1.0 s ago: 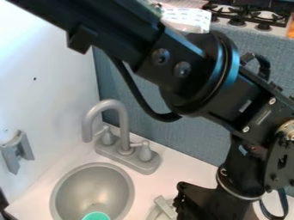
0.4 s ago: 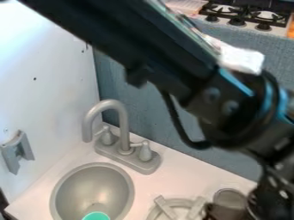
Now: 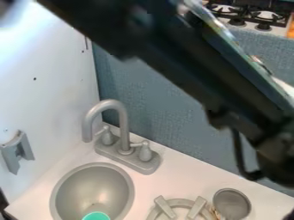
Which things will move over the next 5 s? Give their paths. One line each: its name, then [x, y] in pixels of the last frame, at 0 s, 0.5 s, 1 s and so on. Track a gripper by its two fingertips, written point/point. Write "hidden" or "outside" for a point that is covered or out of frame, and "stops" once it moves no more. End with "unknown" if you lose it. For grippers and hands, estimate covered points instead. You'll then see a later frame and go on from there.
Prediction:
white salt shaker with silver cap: hidden hidden hidden hidden hidden hidden [167, 207] [162, 210] [171, 209] [175, 212] [178, 214]
black robot gripper: outside outside outside outside outside [183, 218]/[208, 218] [153, 212]/[174, 218] [149, 213]/[169, 218] [158, 210]/[177, 218] [163, 216]/[183, 218] [167, 218]/[187, 218]

